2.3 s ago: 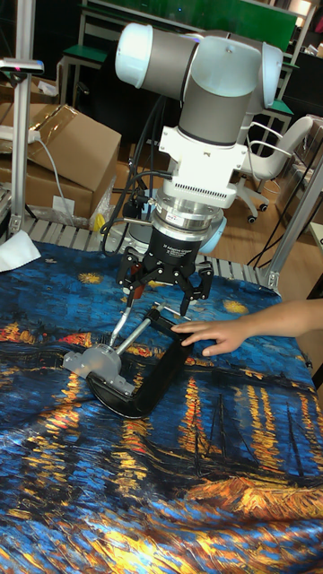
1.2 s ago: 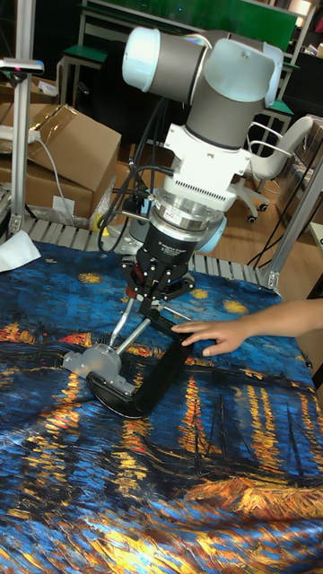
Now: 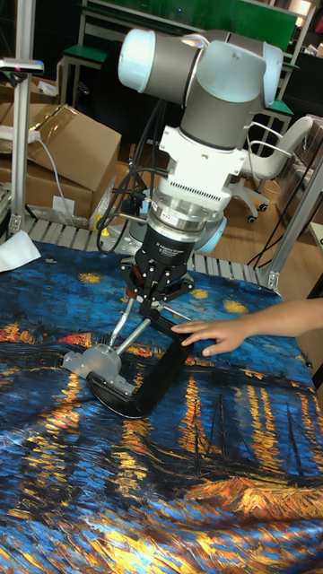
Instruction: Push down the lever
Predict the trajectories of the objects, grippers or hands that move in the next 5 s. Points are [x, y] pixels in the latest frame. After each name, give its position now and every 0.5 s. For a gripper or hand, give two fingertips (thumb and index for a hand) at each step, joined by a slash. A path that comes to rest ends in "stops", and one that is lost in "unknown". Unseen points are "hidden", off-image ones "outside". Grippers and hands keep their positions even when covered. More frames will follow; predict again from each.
metal lever with red handle: [110, 341] [110, 341] [110, 341] [110, 341] [110, 341] [110, 341] [110, 341] [107, 343] [98, 346] [98, 346] [100, 345]
black C-clamp: [144, 368] [144, 368] [144, 368] [144, 368] [144, 368] [144, 368] [144, 368] [143, 369] [135, 377] [136, 382] [138, 383]
black two-finger gripper: [141, 314]/[146, 315] [142, 313]/[147, 315] [141, 312]/[146, 313] [139, 310]/[144, 312] [136, 314]/[140, 315] [132, 312]/[137, 313] [129, 310]/[134, 311] [135, 312]/[140, 314] [138, 312]/[143, 313] stops
hand on the left: [203, 354]/[182, 344] [203, 354]/[182, 344] [203, 354]/[182, 344] [203, 354]/[182, 344] [203, 354]/[182, 344] [198, 353]/[176, 342] [193, 353]/[171, 341] [190, 356]/[169, 343] [186, 367]/[166, 353] [189, 373]/[168, 359] [193, 376]/[171, 362]

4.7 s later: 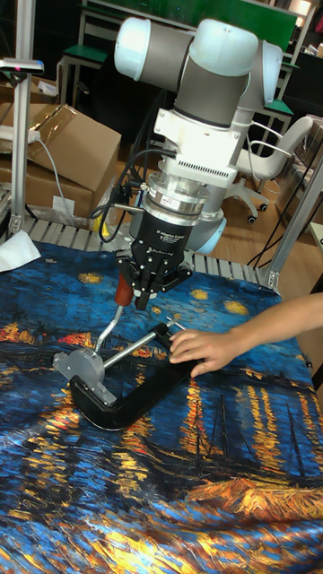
black two-finger gripper: [138, 309]/[143, 311] [140, 313]/[144, 315] [141, 311]/[146, 313] [144, 303]/[149, 305] [148, 298]/[153, 300] [153, 295]/[157, 297] [152, 281]/[157, 283] [146, 269]/[150, 270] [143, 265]/[148, 267] [132, 263]/[136, 265] [114, 255]/[119, 257]

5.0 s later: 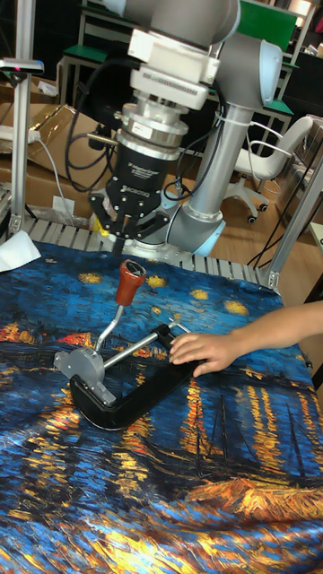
metal lever with red handle: [100, 345] [100, 345] [100, 345] [101, 345] [103, 346] [104, 347] [105, 347] [105, 347] [105, 347] [105, 348] [108, 350]
black two-finger gripper: [114, 255]/[119, 257] [107, 261]/[112, 262] [108, 270]/[112, 271] [114, 276]/[119, 277] [121, 280]/[126, 282] [130, 287]/[134, 289] [132, 287]/[137, 288] [127, 277]/[132, 279] [130, 270]/[135, 271] [129, 278]/[133, 279] [133, 288]/[138, 289]
hand on the left: [194, 375]/[173, 363] [194, 375]/[173, 363] [194, 375]/[173, 363] [194, 375]/[173, 363] [194, 375]/[174, 363] [194, 375]/[174, 363] [194, 375]/[174, 363] [194, 375]/[174, 363] [194, 375]/[174, 363] [236, 387]/[210, 378] [254, 394]/[234, 390]

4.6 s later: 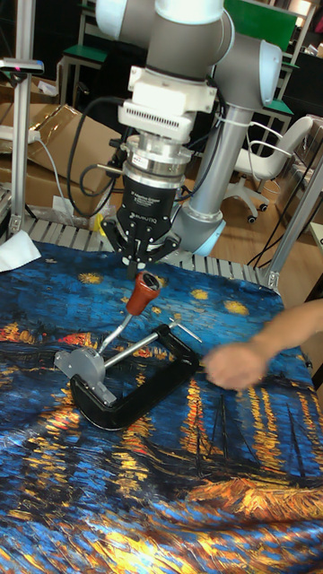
metal lever with red handle: [105, 348] [108, 350] [111, 353] [113, 355] [113, 355] [113, 355] [114, 354] [116, 353] [116, 353] [121, 358] [129, 365]
black C-clamp: [138, 383] [139, 384] [140, 384] [141, 385] [142, 385] [142, 385] [143, 385] [144, 384] [144, 384] [148, 386] [152, 390]
black smartphone: hidden hidden hidden hidden [316, 397] [309, 400] [304, 409] [301, 417] stops
black two-finger gripper: [129, 278]/[133, 279] [134, 291]/[139, 292] [140, 303]/[144, 304] [145, 312]/[149, 314] [148, 321]/[152, 322] [136, 309]/[141, 310] [140, 298]/[144, 299] [143, 289]/[147, 290] [147, 289]/[152, 290] [156, 298]/[161, 299] [166, 310]/[170, 311]
hand on the left: [236, 387]/[210, 378] [258, 395]/[240, 393] [281, 403]/[270, 407] [287, 407]/[276, 414] [284, 411]/[275, 417] [282, 414]/[273, 421] [282, 415]/[273, 422] stops
hand on the right: outside outside outside outside [321, 410]/[308, 400] [311, 414]/[290, 396] [306, 421]/[288, 406] [303, 427]/[287, 415] stops

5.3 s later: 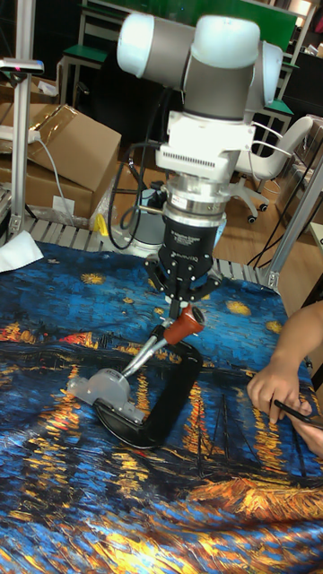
metal lever with red handle: [133, 371] [136, 374] [138, 376] [140, 378] [140, 379] [140, 379] [140, 379] [140, 379] [140, 379] [142, 382] [143, 384]
black smartphone: [301, 417] [301, 415] [301, 415] [301, 413] [301, 413] [301, 413] [303, 414] [303, 413] [296, 408] [293, 403] [290, 398]
black two-finger gripper: [171, 318]/[176, 319] [174, 330]/[178, 331] [176, 340]/[181, 341] [179, 347]/[184, 348] [181, 350]/[185, 351] [178, 352]/[183, 353] [179, 349]/[184, 350] [179, 347]/[184, 348] [176, 347]/[180, 348] [178, 356]/[183, 357] [181, 364]/[186, 365]
hand on the left: [282, 417]/[273, 423] [282, 417]/[273, 423] [282, 417]/[273, 423] [282, 417]/[273, 423] [282, 417]/[273, 423] [282, 417]/[273, 423] [282, 417]/[273, 423] [282, 416]/[274, 423] [283, 414]/[275, 420] [278, 397]/[271, 410] [274, 380]/[266, 400]
hand on the right: [303, 427]/[287, 415] [303, 426]/[287, 413] [303, 425]/[287, 413] [304, 424]/[287, 411] [304, 424]/[287, 411] [304, 424]/[287, 411] [300, 424]/[288, 413] [297, 424]/[288, 413] [298, 420]/[282, 405] [298, 418]/[283, 407] [299, 416]/[285, 409]

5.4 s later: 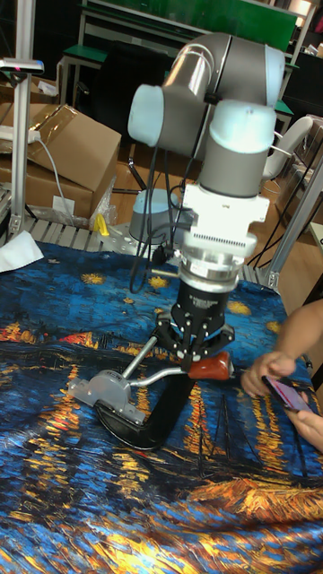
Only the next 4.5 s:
metal lever with red handle: [144, 386] [144, 388] [144, 389] [144, 389] [144, 389] [145, 392] [145, 393] [145, 395] stops
black two-finger gripper: [184, 371]/[188, 372] [188, 385]/[193, 386] [182, 391]/[186, 392] [178, 388]/[183, 389] [179, 383]/[184, 384] [181, 386]/[185, 387] [180, 390]/[184, 391] [178, 396]/[182, 397] [178, 399]/[182, 400] [182, 397]/[187, 398]
hand on the left: [271, 367]/[262, 392] [242, 373]/[229, 368] [232, 380]/[215, 365] [230, 383]/[211, 366] [229, 383]/[210, 366] [229, 383]/[208, 368] [228, 383]/[208, 368] [226, 383]/[207, 368] stops
hand on the right: [300, 415]/[286, 410] [304, 414]/[289, 409] [304, 414]/[290, 408] [304, 413]/[290, 408] [304, 413]/[290, 407] [304, 413]/[290, 406] [304, 413]/[290, 406] stops

